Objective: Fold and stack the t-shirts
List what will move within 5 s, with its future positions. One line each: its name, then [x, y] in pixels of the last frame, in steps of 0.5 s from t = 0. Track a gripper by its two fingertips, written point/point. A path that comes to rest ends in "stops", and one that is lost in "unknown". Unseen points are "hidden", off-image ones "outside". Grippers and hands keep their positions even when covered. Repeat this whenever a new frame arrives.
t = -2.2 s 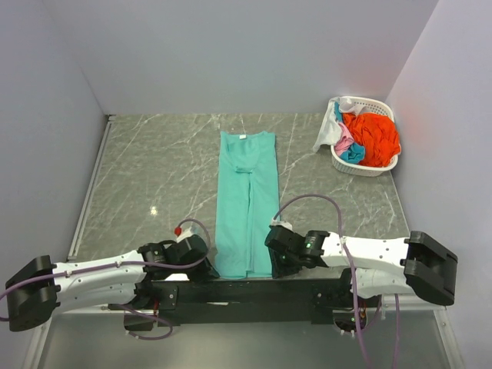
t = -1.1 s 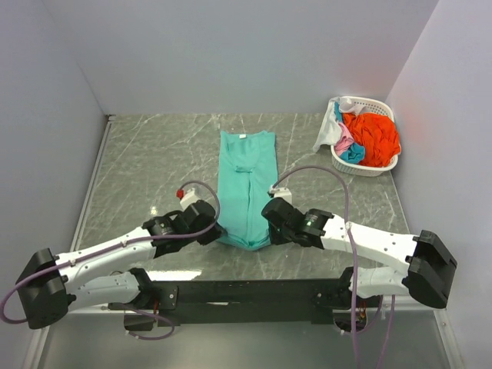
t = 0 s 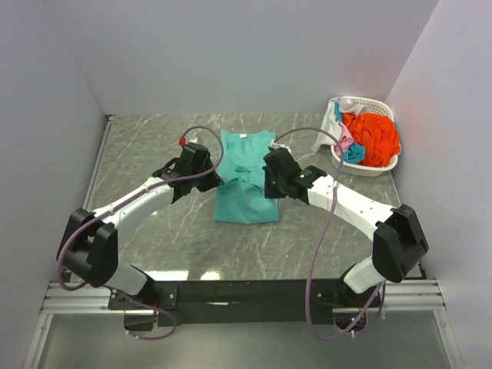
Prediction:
teal t-shirt: [247, 178] [247, 178] [247, 177] [247, 177] [247, 177] [247, 177] [247, 177] [247, 177] [247, 182] [248, 189] [248, 200]
robot's left gripper: [222, 182]/[222, 182] [224, 179]/[224, 179] [224, 181]/[224, 181] [217, 182]/[230, 176] [206, 189]/[227, 179] [201, 217]/[220, 206] [210, 219]/[218, 214] [216, 217]/[216, 217] [216, 218]/[216, 218] [212, 225]/[212, 225] [202, 216]/[202, 216]
robot's right gripper: [267, 193]/[267, 193] [271, 189]/[271, 189] [271, 185]/[271, 185] [264, 182]/[274, 182] [264, 184]/[282, 185] [269, 215]/[285, 217] [271, 214]/[281, 215] [275, 219]/[281, 220] [277, 221]/[277, 221] [274, 233]/[274, 233] [274, 237]/[274, 237]

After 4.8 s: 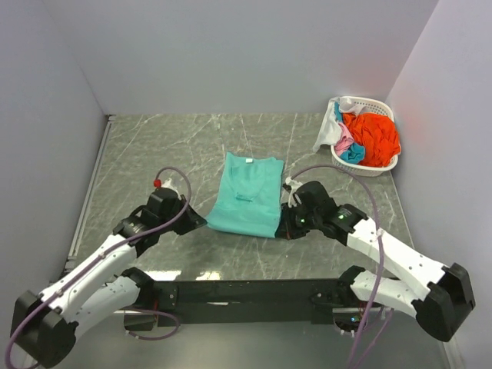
teal t-shirt: [248, 197] [246, 205] [245, 205] [245, 201] [246, 196] [249, 186] stops
robot's left gripper: [205, 221]/[205, 221] [197, 208]/[197, 208] [201, 196]/[201, 196] [207, 176]/[207, 176] [215, 164]/[215, 164] [222, 154]/[222, 154] [226, 153]/[226, 153] [229, 154]/[231, 153] [217, 162]/[237, 151] [222, 177]/[242, 167] [219, 193]/[238, 183]
robot's right gripper: [276, 235]/[276, 235] [271, 236]/[271, 236] [275, 223]/[275, 223] [280, 204]/[280, 204] [284, 190]/[284, 190] [285, 175]/[285, 175] [287, 167]/[287, 167] [289, 175]/[289, 175] [285, 170]/[299, 176] [257, 180]/[271, 184] [262, 192]/[276, 197]

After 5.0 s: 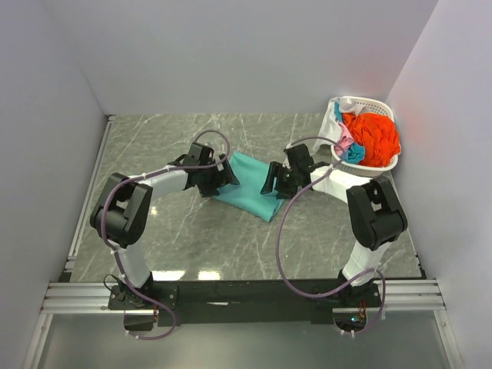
teal t-shirt: [253, 186] [252, 186] [253, 186] [253, 186] [254, 186] [251, 184] [208, 168] [152, 154] [137, 146] stops
robot's left gripper: [219, 193]/[238, 183] [216, 189]/[237, 181] [208, 179]/[230, 172] [217, 183]/[230, 179] [229, 182]/[230, 182] [225, 180]/[225, 180] [186, 166]/[186, 166] [128, 156]/[128, 156] [113, 152]/[113, 152] [101, 157]/[119, 145] [116, 147]/[136, 130]
robot's right gripper: [262, 192]/[276, 197] [266, 186]/[282, 190] [280, 188]/[298, 191] [288, 192]/[307, 195] [290, 192]/[309, 196] [297, 191]/[316, 196] [301, 192]/[319, 197] [305, 192]/[323, 199] [306, 192]/[323, 198] [306, 192]/[325, 199] [308, 182]/[329, 189]

